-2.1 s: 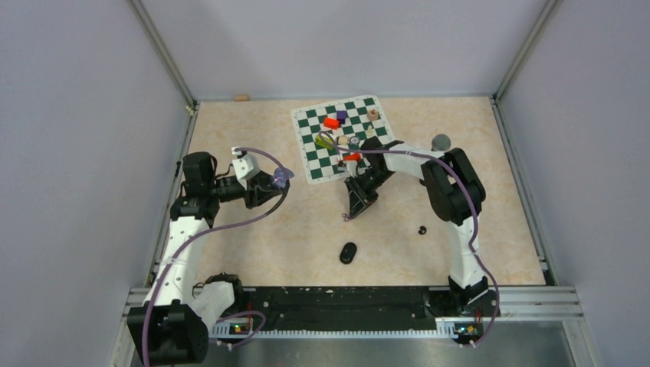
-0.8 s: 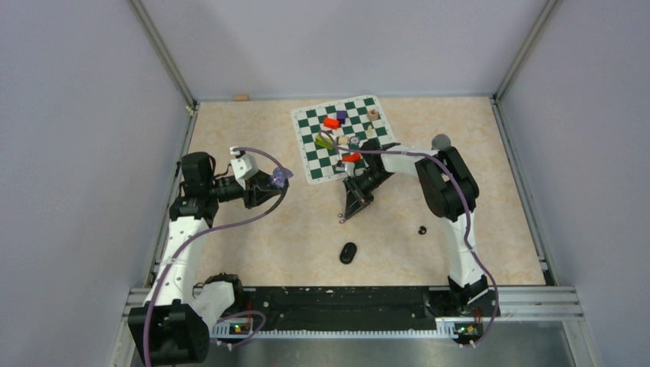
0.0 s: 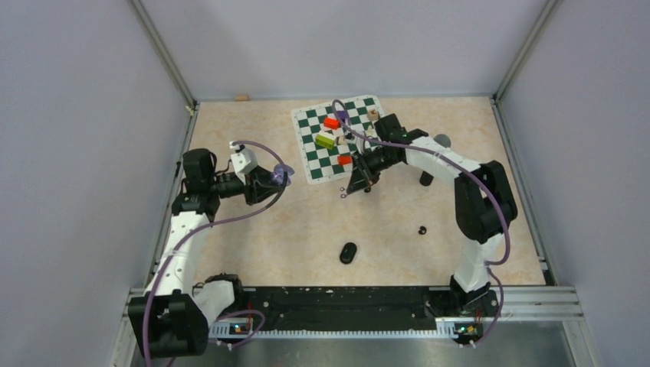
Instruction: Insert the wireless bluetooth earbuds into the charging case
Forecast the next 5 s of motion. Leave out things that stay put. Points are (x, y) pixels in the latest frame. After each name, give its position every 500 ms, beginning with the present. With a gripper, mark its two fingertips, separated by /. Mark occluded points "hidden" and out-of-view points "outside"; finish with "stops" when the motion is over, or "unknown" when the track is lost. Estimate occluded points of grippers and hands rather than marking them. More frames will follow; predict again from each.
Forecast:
lavender charging case: (282, 174) (297, 182) (303, 187) (306, 191) (308, 192) (308, 192) (308, 193) (307, 194) (305, 196) stops
small purple earbud: (343, 193) (342, 177) (326, 184) (315, 190) (313, 191) (311, 192) (310, 193) (309, 194) (307, 196) stops
robot's left gripper: (281, 178)/(284, 186) (298, 188)/(300, 196) (303, 192)/(304, 200) (305, 196)/(306, 203) stops
robot's right gripper: (348, 192)/(348, 192) (348, 172)/(348, 172) (329, 182)/(330, 181) (320, 189)/(321, 188) (318, 195)/(318, 194) (318, 195)/(318, 194) (316, 195)/(317, 195) stops

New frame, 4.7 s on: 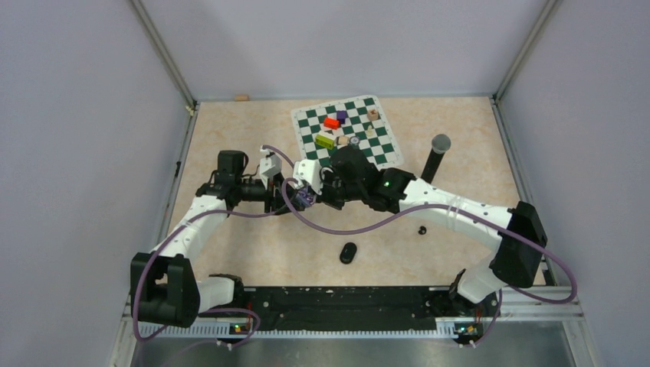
robot's right gripper: (314, 199)/(314, 198) (314, 199)/(314, 198) (313, 200)/(313, 199) (309, 202)/(309, 201) (311, 206)/(312, 199) (315, 193)/(315, 190) (316, 191)/(317, 189) (312, 209)/(312, 207) (313, 204)/(314, 203) (319, 191)/(320, 190) (322, 183)/(322, 182)

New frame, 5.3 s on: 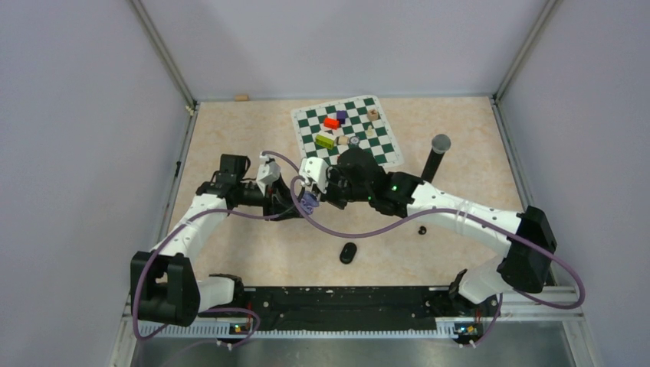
lavender charging case: (309, 202) (308, 202) (297, 186) (285, 168) (281, 163) stops
robot's left gripper: (306, 206)/(305, 214) (306, 202)/(306, 209) (299, 188)/(303, 193) (286, 177)/(291, 175) (284, 171)/(288, 167) (271, 174)/(284, 160) (252, 170)/(270, 170) (251, 177)/(271, 189) (253, 178)/(273, 196) (252, 176)/(271, 200) (259, 190)/(275, 215)
robot's right gripper: (315, 196)/(316, 195) (317, 206)/(317, 203) (366, 139)/(396, 116) (367, 139)/(397, 119) (367, 140)/(396, 120) (371, 142)/(399, 119) (372, 177)/(393, 148) (373, 190)/(391, 161) (371, 198)/(385, 168) (375, 209)/(383, 175) (363, 244)/(354, 211)

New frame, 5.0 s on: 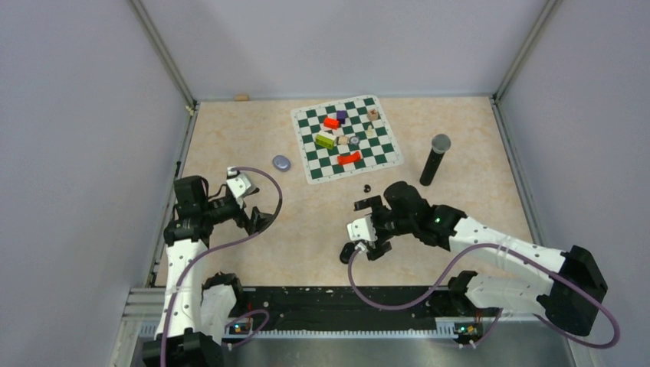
robot's right gripper: (363, 243)/(354, 211) (365, 258)/(354, 227) (358, 260)/(349, 229) (353, 260)/(343, 229) (349, 257)/(342, 227) (351, 237)/(347, 208) (352, 226)/(353, 195) (342, 260)/(336, 229) (342, 254)/(337, 223) (349, 233)/(348, 204) (340, 253)/(336, 222)

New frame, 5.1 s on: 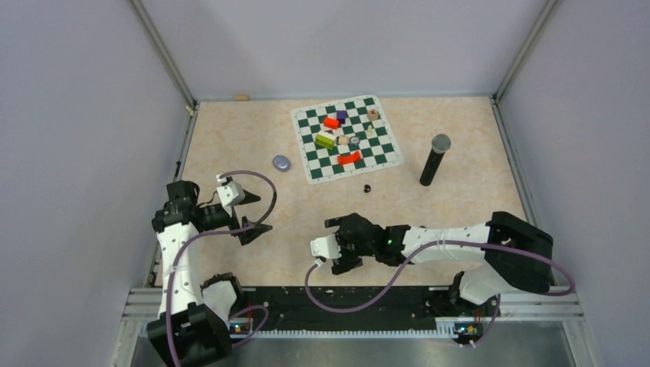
robot's right gripper: (340, 254)/(336, 224) (340, 241)/(338, 212) (346, 230)/(349, 200) (345, 235)/(347, 205) (344, 229)/(349, 200) (336, 218)/(344, 191) (334, 223)/(342, 203) (330, 250)/(336, 227) (330, 245)/(337, 222) (329, 244)/(336, 223) (329, 236)/(332, 224)

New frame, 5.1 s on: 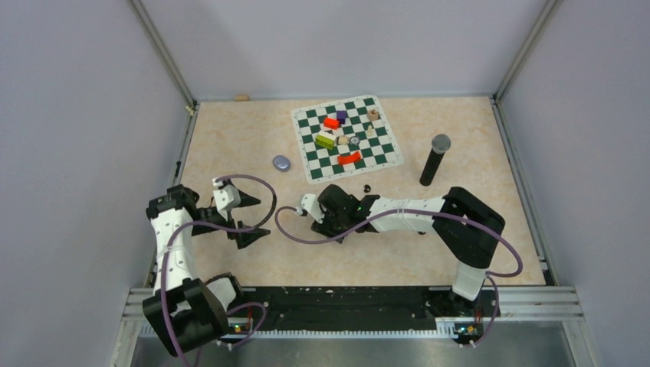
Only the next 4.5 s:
robot's left gripper: (260, 202)/(270, 230) (258, 188)/(265, 212) (264, 179)/(275, 198) (285, 144)/(302, 157) (311, 158)/(322, 167) (322, 168)/(327, 177) (330, 179)/(335, 188) (335, 183)/(338, 192) (336, 188)/(337, 190) (335, 189)/(336, 193)
robot's right gripper: (329, 236)/(332, 225) (330, 223)/(333, 211) (334, 206)/(337, 194) (340, 201)/(344, 189) (340, 193)/(345, 180) (340, 192)/(345, 179) (340, 193)/(345, 180) (337, 197)/(342, 184) (337, 195)/(342, 181) (336, 207)/(344, 180)

